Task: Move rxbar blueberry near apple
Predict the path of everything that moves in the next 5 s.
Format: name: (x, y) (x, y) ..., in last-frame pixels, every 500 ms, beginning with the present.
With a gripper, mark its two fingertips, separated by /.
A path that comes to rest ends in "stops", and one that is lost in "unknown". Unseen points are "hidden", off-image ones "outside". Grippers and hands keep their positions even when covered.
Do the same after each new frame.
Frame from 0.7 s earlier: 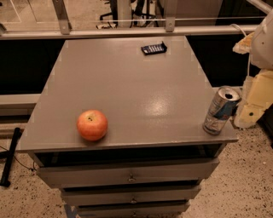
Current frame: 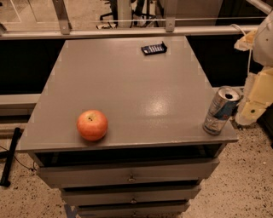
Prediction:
robot gripper: (240, 121)/(235, 46) (208, 100)/(212, 36) (177, 78)/(189, 25) (167, 68)/(183, 24) (163, 67)/(178, 27) (156, 64)/(170, 34) (148, 60)/(161, 37) (149, 58)/(162, 38) (150, 58)/(163, 39) (150, 58)/(163, 40) (148, 56)/(161, 40)

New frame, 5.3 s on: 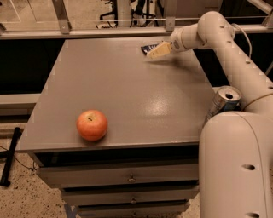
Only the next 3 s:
dark blue snack bar: (154, 49) (154, 49) (153, 49) (150, 48) (148, 48) (150, 46) (149, 43)
robot gripper: (147, 57)/(160, 40) (147, 59)/(160, 42) (149, 58)/(160, 44) (153, 54)/(159, 46) (156, 51)/(158, 47) (159, 46)/(160, 42) (156, 37)/(157, 34)

